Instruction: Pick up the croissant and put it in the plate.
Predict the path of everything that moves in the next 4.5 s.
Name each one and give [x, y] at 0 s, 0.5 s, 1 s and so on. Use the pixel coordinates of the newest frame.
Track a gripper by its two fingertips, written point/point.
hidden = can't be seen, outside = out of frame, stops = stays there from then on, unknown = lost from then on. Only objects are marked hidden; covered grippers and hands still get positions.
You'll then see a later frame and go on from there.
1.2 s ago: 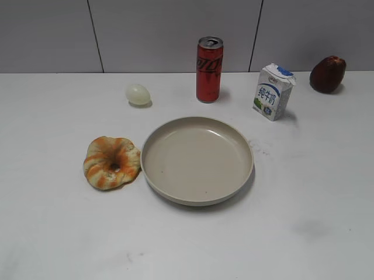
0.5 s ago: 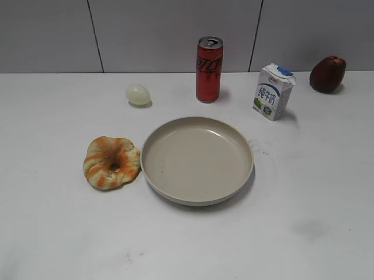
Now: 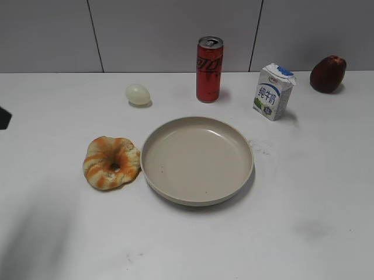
ring-shaped orange-striped croissant: [112, 163] [112, 163] [111, 158] [111, 135] [185, 143] [201, 162] stops
robot's left gripper: outside/[7, 126] [84, 127]/[102, 142] [99, 151]/[115, 165] [105, 129]/[110, 133] [190, 127]/[195, 132] [189, 140]/[207, 163] [110, 89]/[133, 107] outside outside outside

